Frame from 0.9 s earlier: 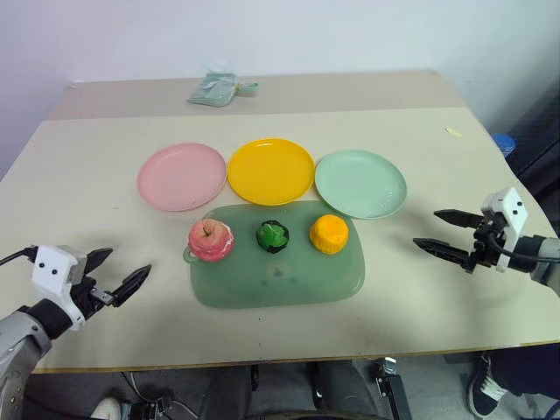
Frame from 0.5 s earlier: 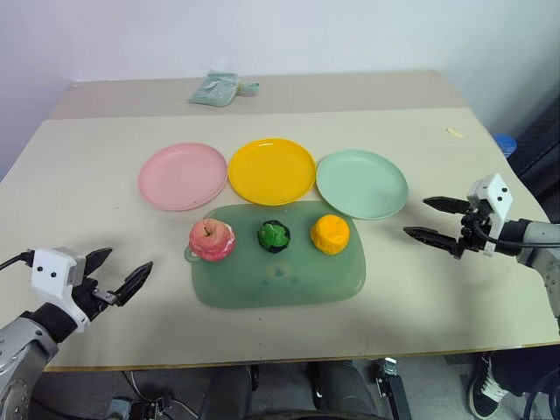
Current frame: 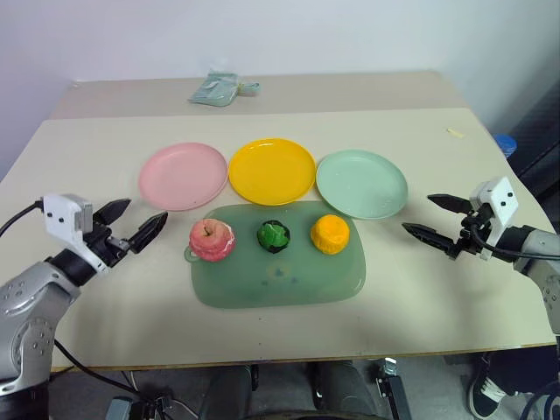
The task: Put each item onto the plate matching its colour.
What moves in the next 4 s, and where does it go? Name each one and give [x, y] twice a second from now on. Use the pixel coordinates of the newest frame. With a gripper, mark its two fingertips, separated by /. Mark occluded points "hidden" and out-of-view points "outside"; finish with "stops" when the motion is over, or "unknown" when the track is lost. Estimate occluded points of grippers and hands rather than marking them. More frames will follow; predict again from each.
pink-red apple: [212, 240] [212, 240] [208, 226] [173, 181] [163, 172] [166, 172] [163, 172] stops
green round vegetable: [273, 236] [273, 236] [273, 236] [273, 236] [270, 234] [271, 232] [341, 183] [362, 176] [361, 178]
yellow-orange round fruit: [330, 234] [330, 234] [330, 234] [330, 234] [327, 232] [329, 231] [328, 230] [327, 230] [319, 208]
left gripper: [131, 199]/[168, 212] [200, 216]/[220, 246] [198, 206]/[223, 230] [172, 166]/[191, 173] [172, 184]/[194, 200] [193, 235]/[215, 267] [228, 253]/[247, 294] [233, 256]/[252, 297] [224, 256]/[246, 296]
right gripper: [427, 197]/[402, 224] [380, 220]/[363, 262] [368, 216]/[350, 255] [350, 203]/[331, 242] [313, 205]/[297, 238] [278, 218]/[270, 240] [341, 172]/[332, 190] [342, 200]/[327, 230] [324, 190]/[308, 219]

